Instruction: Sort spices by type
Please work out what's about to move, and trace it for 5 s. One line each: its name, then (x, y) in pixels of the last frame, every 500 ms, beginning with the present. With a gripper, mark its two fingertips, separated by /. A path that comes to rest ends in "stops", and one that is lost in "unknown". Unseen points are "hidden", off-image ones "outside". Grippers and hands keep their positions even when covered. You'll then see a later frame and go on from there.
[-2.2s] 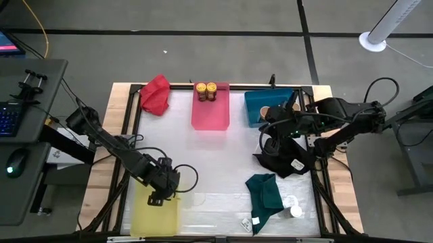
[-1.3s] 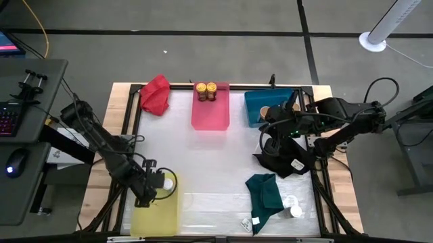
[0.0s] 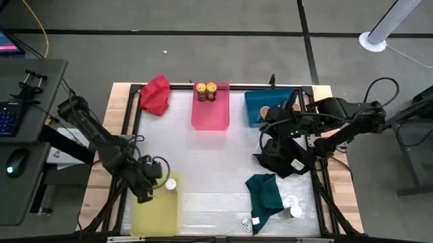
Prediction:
white-capped spice bottle: (292, 212) (292, 212) hidden hidden hidden hidden hidden (203, 153) (197, 153) stops
dark green cloth: (264, 200) (264, 200) (263, 200) (263, 199) (261, 199) (254, 200) stops
robot's left gripper: (157, 184)/(157, 184) (168, 153)/(168, 153) (173, 146)/(173, 146) (174, 146)/(174, 146) (174, 146)/(174, 146) (174, 146)/(174, 146) (174, 146)/(174, 146) (174, 146)/(174, 146) (174, 145)/(174, 145) (192, 142)/(194, 153) (198, 140)/(202, 154)
robot's right gripper: (260, 129)/(260, 129) (274, 169)/(275, 165) (301, 216)/(301, 216) (298, 207)/(298, 207) (289, 180)/(289, 180) (262, 162)/(262, 162) (232, 151)/(232, 151) (205, 148)/(205, 148) (196, 143)/(196, 143) (223, 130)/(223, 130) (242, 132)/(242, 132)

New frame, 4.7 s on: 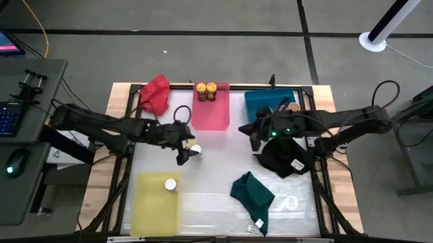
white-capped spice bottle: (197, 153) (198, 152) (199, 152) (174, 165) (143, 181) hidden hidden hidden hidden hidden hidden
robot's left gripper: (195, 138)/(198, 153) (198, 143)/(202, 157) (198, 145)/(202, 158) (196, 144)/(197, 151) (150, 176)/(148, 185) (158, 184)/(159, 192) (164, 185)/(163, 193) stops
robot's right gripper: (237, 128)/(237, 128) (242, 134)/(242, 134) stops

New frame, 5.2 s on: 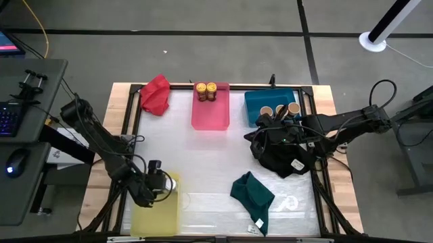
robot's left gripper: (165, 182)/(163, 192) (167, 179)/(164, 191) (166, 140)/(168, 153) (163, 113)/(163, 113) (172, 124)/(172, 124) (170, 127)/(170, 127) (172, 130)/(172, 130) (172, 130)/(172, 130) (172, 130)/(172, 130) (174, 137)/(174, 137) (171, 133)/(171, 133)
robot's right gripper: (244, 136)/(244, 136) (244, 136)/(244, 136) (244, 137)/(244, 137) (243, 137)/(243, 137) (242, 141)/(242, 141) (247, 146)/(247, 146) (246, 151)/(246, 151) (255, 132)/(255, 132) (260, 135)/(260, 135) (264, 145)/(264, 145) (267, 141)/(267, 141)

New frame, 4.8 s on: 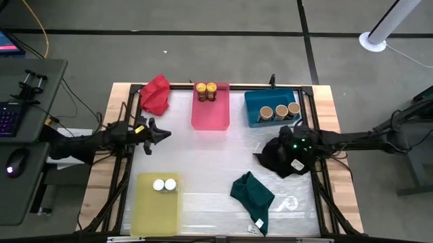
robot's right gripper: (266, 145)/(266, 145) (274, 135)/(274, 134) (273, 136)/(273, 136) stops

